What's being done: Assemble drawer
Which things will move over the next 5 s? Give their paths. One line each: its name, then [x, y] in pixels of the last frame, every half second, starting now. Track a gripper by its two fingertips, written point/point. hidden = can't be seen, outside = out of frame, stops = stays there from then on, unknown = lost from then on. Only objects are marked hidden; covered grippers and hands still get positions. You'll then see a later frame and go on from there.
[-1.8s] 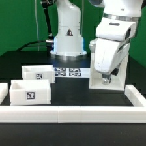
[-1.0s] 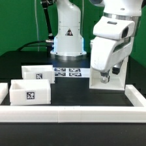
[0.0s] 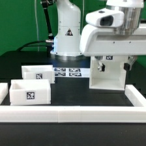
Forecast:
white drawer housing: [108, 68] [108, 68] [108, 68] [108, 68] [108, 68] [108, 68] [108, 67] [108, 67] [102, 70] [98, 75] [103, 78]
gripper: [104, 68]/[126, 68] [107, 51]/[129, 53] [107, 52]/[129, 53] [109, 41]/[131, 43] [114, 49]/[134, 51] [118, 53]/[134, 55] [125, 54]/[126, 54] [125, 54]/[126, 54] [114, 55]/[115, 55] [114, 59]/[116, 59] [119, 61]/[121, 61]

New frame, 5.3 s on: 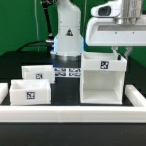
white drawer housing: [103, 77] [98, 78] [100, 78] [103, 78] [108, 78] [114, 79] [118, 81] [120, 83] [120, 84] stops
gripper: [120, 61]/[121, 61] [119, 63]/[120, 63] [121, 63]/[122, 64] [119, 65]/[120, 65] [122, 65]/[122, 66] [124, 67]/[124, 68] [127, 70]/[127, 71] [130, 72]/[131, 72] [131, 73]/[131, 73] [124, 67]/[135, 70] [108, 49]/[125, 50]

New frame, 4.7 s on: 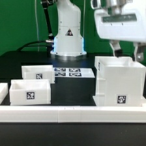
gripper: [119, 56]/[136, 59] [108, 50]/[126, 51] [86, 55]/[113, 53] [69, 57]/[95, 54] [43, 64]/[67, 61] [39, 68]/[63, 67] [31, 79]/[55, 78] [33, 82]/[56, 81] [37, 90]/[59, 88] [38, 92]/[57, 91] [47, 92]/[50, 91]

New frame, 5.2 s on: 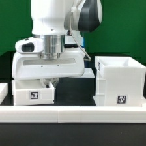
white drawer with knob: [33, 92] [34, 87] [38, 87] [42, 88] [53, 89] [68, 90] [70, 91] [76, 93] [83, 96] [85, 96] [86, 95]
gripper: [48, 91]/[49, 91] [48, 89]/[50, 88] [48, 83]/[50, 83] [49, 85]/[50, 84] [54, 85]/[54, 85] [61, 86]/[61, 85] [66, 88]/[67, 87] [72, 91]/[72, 91] [73, 92]/[73, 91] [75, 92]/[75, 91] [75, 92]/[75, 91]

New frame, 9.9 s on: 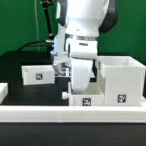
gripper: [75, 94]/[75, 93] [75, 94]/[75, 93] [74, 94]/[74, 93] [75, 93]/[75, 93] [75, 93]/[74, 93] [75, 93]/[75, 92] [76, 94]/[76, 93] [79, 94]/[79, 93] [79, 94]/[79, 93] [79, 96]/[79, 91] [80, 90]/[81, 83]

